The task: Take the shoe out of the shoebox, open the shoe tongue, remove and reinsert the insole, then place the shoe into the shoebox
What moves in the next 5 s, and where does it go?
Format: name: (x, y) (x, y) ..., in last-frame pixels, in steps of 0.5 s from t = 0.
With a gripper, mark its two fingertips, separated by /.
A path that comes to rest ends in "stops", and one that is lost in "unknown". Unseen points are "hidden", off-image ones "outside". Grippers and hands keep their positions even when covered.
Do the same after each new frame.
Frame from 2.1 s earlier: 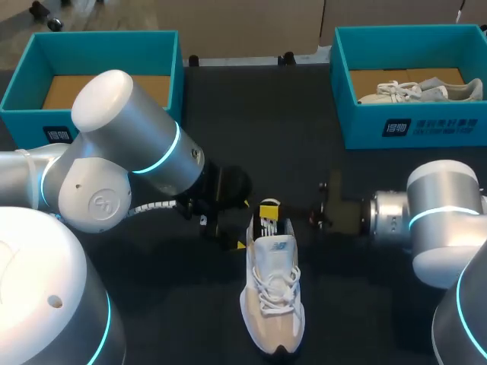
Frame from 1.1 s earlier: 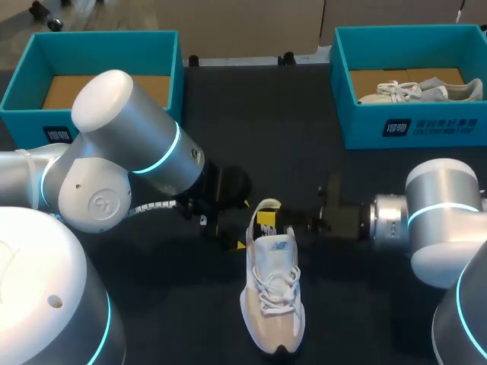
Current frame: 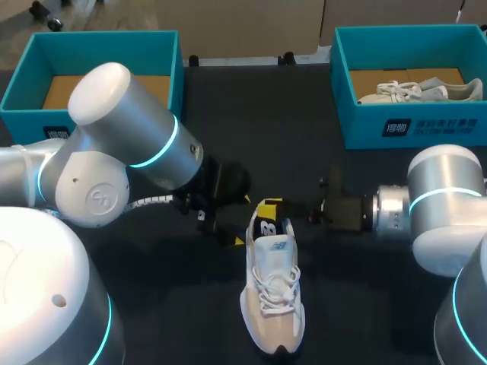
robot's left gripper: (245, 206)/(240, 244) (218, 190)/(214, 227) (178, 166)/(173, 201) (141, 140)/(128, 173) (132, 130)/(113, 161) (125, 126)/(100, 155) (120, 118)/(90, 145) (113, 116)/(81, 140) (113, 117)/(79, 140) (103, 105)/(68, 126) (106, 103)/(70, 123)
robot's right gripper: (258, 213)/(263, 208) (267, 191)/(271, 189) (286, 160)/(286, 165) (288, 143)/(290, 145) (294, 139)/(294, 139) (283, 154)/(283, 154) (274, 165)/(274, 165) (257, 196)/(257, 196) (258, 207)/(258, 207) (265, 223)/(265, 223) (277, 225)/(277, 225)

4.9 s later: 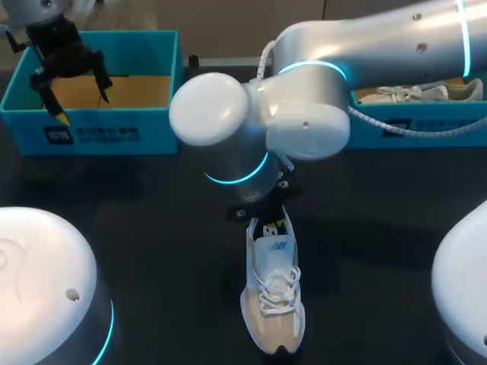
robot's right gripper: (276, 223)/(276, 223) (279, 232)/(279, 232) (270, 231)/(270, 231) (270, 240)/(270, 240) (266, 223)/(266, 223) (263, 234)/(264, 233) (250, 251)/(276, 243) (244, 258)/(285, 247) (248, 248)/(288, 233) (247, 260)/(290, 248) (248, 259)/(283, 251)

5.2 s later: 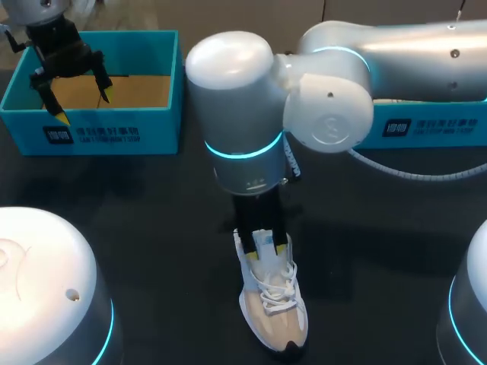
white and beige sneaker: (270, 280) (270, 280) (270, 280) (270, 280) (270, 280) (270, 280) (270, 280) (270, 280) (270, 280) (268, 279) (276, 257)
black insole with white logo: hidden hidden hidden hidden hidden (269, 278) (269, 278) (269, 278) (268, 278) (267, 277) (275, 256)
robot's right gripper: (255, 258)/(276, 253) (264, 247)/(273, 245) (260, 247)/(271, 244) (243, 233)/(269, 219) (241, 221)/(267, 186) (256, 219)/(260, 179) (259, 214)/(257, 175) (260, 227)/(257, 190) (262, 232)/(257, 198) (258, 226)/(256, 212) (259, 213)/(258, 208)

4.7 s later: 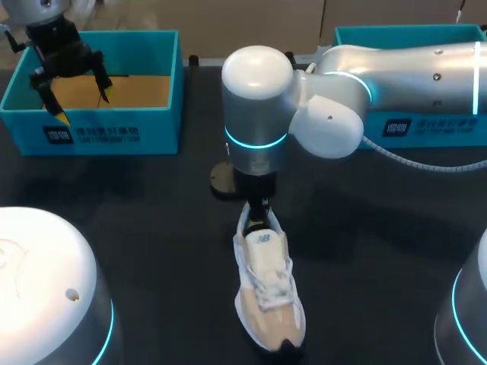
white and beige sneaker: (268, 278) (282, 243) (299, 197) (339, 143) (391, 88) (425, 53) (441, 32) (453, 12) stops
black insole with white logo: (266, 277) (280, 241) (298, 195) hidden hidden hidden hidden hidden hidden hidden hidden
robot's left gripper: (106, 103)/(70, 123) (105, 103)/(70, 123) (106, 103)/(70, 123) (106, 103)/(70, 123) (105, 103)/(70, 123) (106, 103)/(70, 123) (99, 85)/(75, 108) (74, 68)/(65, 86) (62, 73)/(71, 83) (41, 78)/(66, 80) (25, 80)/(62, 76)
robot's right gripper: (257, 220)/(257, 215) (265, 197)/(264, 192) (285, 132)/(285, 127) (297, 120)/(296, 114) (359, 38)/(357, 32) (386, 2)/outside outside outside outside outside outside

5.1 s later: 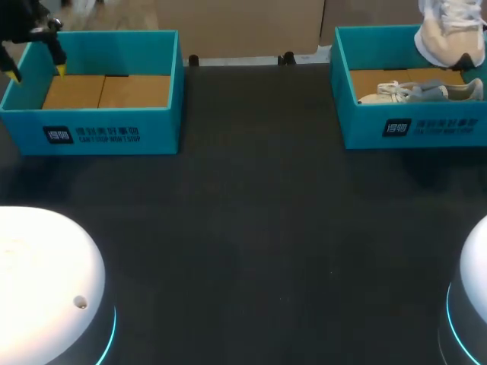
white and beige sneaker: (451, 14) (464, 21) (468, 32) (461, 25) (460, 16) (451, 9) (439, 10) (432, 18) (426, 29) (422, 44) (418, 49)
robot's right gripper: outside outside (466, 1)/outside (476, 4)/(478, 0) (482, 7)/(484, 4) outside outside (484, 13)/outside (482, 27)/outside (475, 43)/(481, 42) (471, 47)/(477, 46)

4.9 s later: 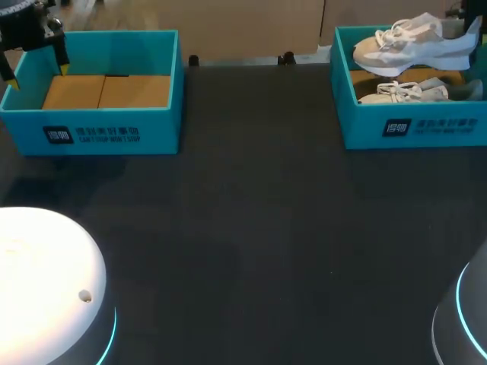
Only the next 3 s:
white and beige sneaker: (419, 48) (415, 53) (413, 59) (411, 64) (410, 68) stops
robot's right gripper: (473, 45)/(479, 44) (469, 47)/(475, 46) (467, 56)/(472, 55) (462, 65)/(467, 65) (458, 70)/(463, 69) (457, 75)/(462, 75) (452, 76)/(469, 75)

